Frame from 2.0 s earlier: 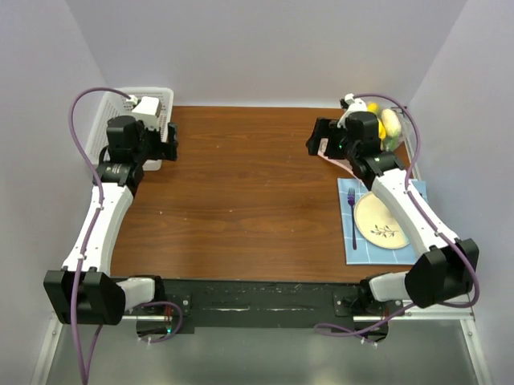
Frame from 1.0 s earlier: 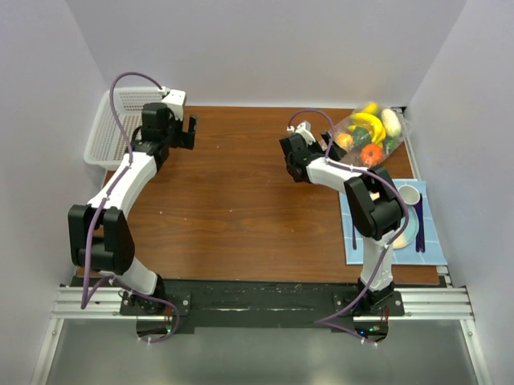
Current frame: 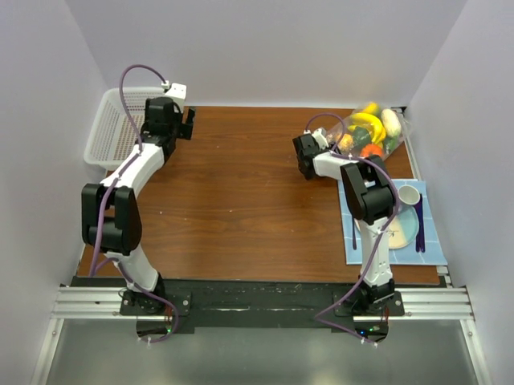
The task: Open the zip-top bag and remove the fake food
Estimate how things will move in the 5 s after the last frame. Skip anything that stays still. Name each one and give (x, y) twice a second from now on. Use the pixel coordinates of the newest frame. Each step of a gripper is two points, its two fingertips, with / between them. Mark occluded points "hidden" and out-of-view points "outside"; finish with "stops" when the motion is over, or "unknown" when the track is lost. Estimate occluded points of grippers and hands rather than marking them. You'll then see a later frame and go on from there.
white perforated plastic basket: (129, 128) (129, 128) (156, 144) (188, 157) (215, 166) (215, 166) (227, 169) (256, 175) (263, 177) stops
clear zip-top bag of fake food: (367, 137) (369, 136) (357, 138) (338, 149) (317, 164) (307, 179) (303, 188) (317, 190) (326, 178) (288, 156) (212, 164)
orange toy pumpkin: (371, 155) (371, 155) hidden hidden hidden hidden (301, 204) (312, 203) (320, 188) (278, 161) (203, 172)
robot's left gripper: (156, 120)/(184, 126) (157, 130)/(177, 135) (180, 152)/(183, 153) (223, 193)/(241, 211) (158, 96)/(187, 108) (150, 122)/(174, 130) (160, 141)/(182, 153) (191, 171)/(207, 190) (205, 192)/(218, 213) (127, 105)/(158, 117) (89, 93)/(113, 105)
robot's right gripper: (340, 169)/(350, 165) (349, 168)/(349, 168) (341, 150)/(341, 150) (312, 154)/(312, 154) (305, 172)/(305, 172) (303, 180)/(303, 180) (285, 188)/(285, 188) (300, 176)/(300, 176) (318, 167)/(318, 167) (297, 102)/(297, 102) (186, 146)/(186, 146)

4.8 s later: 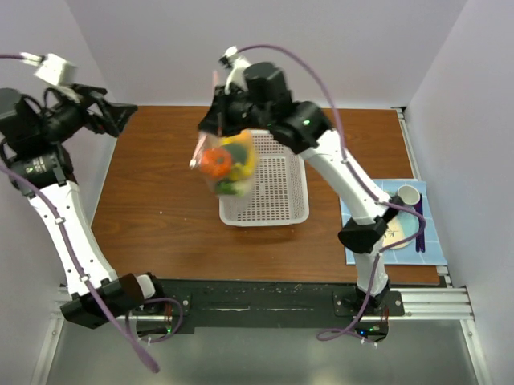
clear zip-top bag of fake food: (226, 154) (189, 181) (176, 184) (186, 194) (189, 206) (189, 207) (192, 210) (196, 214) stops
orange toy pumpkin: (215, 162) (183, 189) (174, 199) (198, 209) (201, 220) (201, 222) (206, 224) (210, 228) (213, 232) (214, 232) (213, 228)
robot's left gripper: (106, 89)/(135, 104) (101, 113)/(117, 124) (102, 111)/(122, 128) (139, 134)/(158, 163) (162, 135)/(176, 171) (170, 140)/(182, 174) (181, 150)/(191, 183) (151, 135)/(166, 165) (173, 148)/(183, 176) (181, 169)/(182, 172) (173, 169)/(173, 169)
robot's right gripper: (200, 126)/(200, 126) (168, 153)/(168, 153) (158, 170)/(158, 170) (194, 189)/(194, 189) (190, 198)/(190, 198) (188, 196)/(188, 196) (195, 198)/(195, 198) (200, 203)/(200, 202) (200, 203)/(200, 203) (202, 204)/(202, 204) (213, 200)/(225, 171)

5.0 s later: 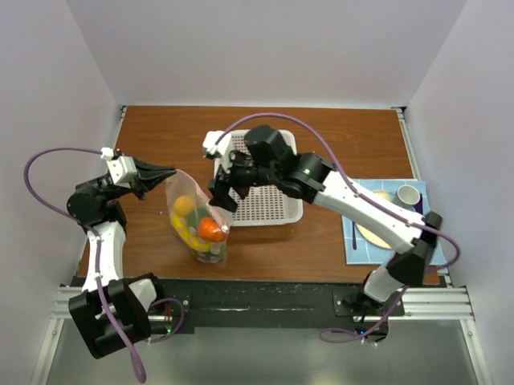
clear zip-top bag of fake food: (198, 218) (190, 213) (189, 213) (189, 213) (185, 215) (183, 215) (183, 213) (178, 212) (180, 214) (173, 213) (170, 213)
orange toy pumpkin: (213, 229) (207, 223) (207, 222) (208, 223) (207, 222) (204, 220) (201, 215) (196, 212) (198, 213) (196, 213) (194, 213)
robot's left gripper: (175, 169)/(175, 169) (165, 166)/(165, 166) (165, 167)/(165, 167) (166, 168)/(166, 168) (157, 150)/(173, 182) (179, 151)/(189, 186) (185, 168)/(193, 199) (181, 169)/(187, 189) (180, 167)/(187, 190) (141, 85)/(158, 98) (157, 151)/(165, 161)
robot's right gripper: (210, 202)/(220, 175) (236, 214)/(251, 185) (219, 228)/(228, 200) (216, 227)/(221, 207) (211, 205)/(211, 205) (195, 197)/(195, 197) (199, 186)/(199, 186) (192, 186)/(192, 186) (191, 183)/(191, 183) (190, 186)/(190, 186) (190, 188)/(190, 188)

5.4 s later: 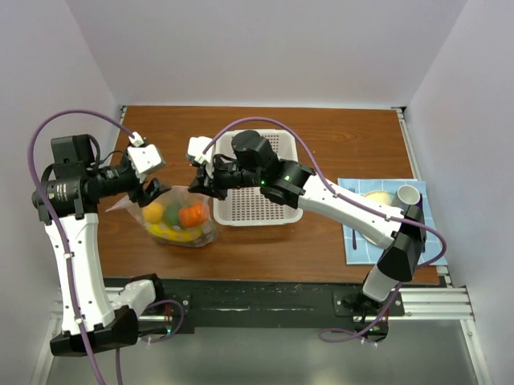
clear zip-top bag of fake food: (170, 214) (173, 215) (174, 215) (175, 219) (181, 223) (181, 223) (181, 222) (179, 224) (177, 226) (178, 226) (182, 224)
orange toy pumpkin: (193, 214) (193, 214) (195, 212) (197, 213) (203, 217) (205, 218) (205, 218) (201, 220) (199, 222) (201, 221) (206, 220)
robot's left gripper: (161, 163)/(172, 185) (181, 174)/(189, 200) (183, 188)/(183, 189) (181, 190)/(181, 190) (188, 195)/(188, 195) (189, 195)/(189, 195) (190, 177)/(196, 205) (208, 178)/(209, 202) (207, 184)/(208, 195) (206, 185)/(206, 195) (205, 188)/(205, 189)
robot's right gripper: (189, 188)/(189, 188) (189, 188)/(189, 188) (189, 193)/(190, 185) (217, 199)/(228, 169) (212, 201)/(216, 176) (209, 195)/(210, 188) (209, 194)/(209, 194) (200, 196)/(200, 196) (197, 199)/(197, 199) (200, 199)/(200, 199) (204, 195)/(204, 195)

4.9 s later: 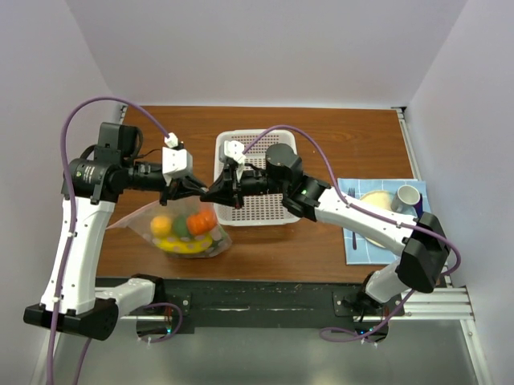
clear zip-top bag of fake food: (178, 226) (194, 218) (185, 212) (163, 201) (163, 201) (163, 201) (163, 201) (163, 201) (161, 196) (135, 165) (125, 151)
orange toy pumpkin: (202, 221) (218, 217) (204, 208) (171, 176) (171, 176) (171, 176) (171, 176) (171, 176) (169, 172) (150, 142) (150, 133)
robot's left gripper: (207, 189)/(207, 190) (186, 179)/(186, 179) (117, 178)/(117, 178) (120, 149)/(120, 149) (107, 165)/(117, 169) (103, 186)/(121, 182) (110, 199)/(124, 192) (115, 197)/(127, 188) (122, 189)/(122, 188) (107, 138)/(107, 138) (130, 124)/(130, 124)
robot's right gripper: (201, 197)/(201, 197) (226, 187)/(226, 187) (231, 185)/(231, 185) (204, 183)/(204, 183) (196, 186)/(203, 173) (199, 190)/(209, 174) (206, 195)/(216, 179) (212, 196)/(222, 179) (217, 202)/(226, 187) (219, 196)/(223, 190) (228, 195)/(231, 192)

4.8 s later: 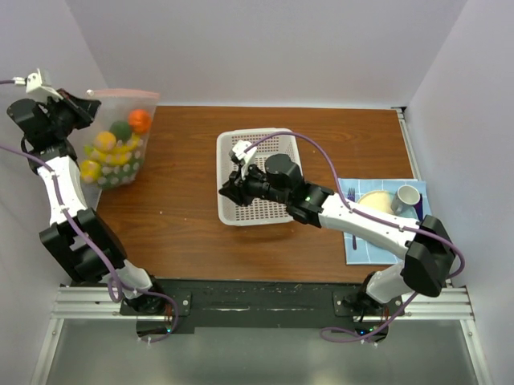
white perforated plastic basket: (259, 176) (261, 179) (262, 182) (263, 184) (263, 184) (272, 180) (280, 177) (282, 177) (282, 177) (291, 179) (294, 180)
clear zip-top bag of fake food: (118, 140) (134, 165) (150, 190) (161, 207) (159, 207) (160, 207) (161, 207) (161, 204) (161, 204) (163, 204) (173, 213)
orange toy pumpkin: (140, 120) (163, 150) (187, 179) (203, 199) (202, 198) (203, 199) (204, 200) (205, 206) (211, 209) (226, 181) hidden
robot's left gripper: (100, 102)/(100, 102) (167, 187)/(167, 187) (173, 198)/(178, 203) (138, 169)/(155, 179) (104, 174)/(127, 177) (115, 187)/(135, 188) (128, 186)/(141, 188) (133, 180)/(145, 185) (135, 180)/(147, 185) (123, 186)/(135, 188) (135, 193)/(147, 196)
robot's right gripper: (220, 191)/(223, 186) (239, 197)/(241, 195) (280, 214)/(280, 214) (292, 212)/(292, 212) (196, 214)/(201, 209) (217, 213)/(222, 209) (206, 221)/(223, 204) (201, 216)/(220, 198) (202, 213)/(215, 201) (219, 198)/(236, 184) (281, 178)/(308, 172)

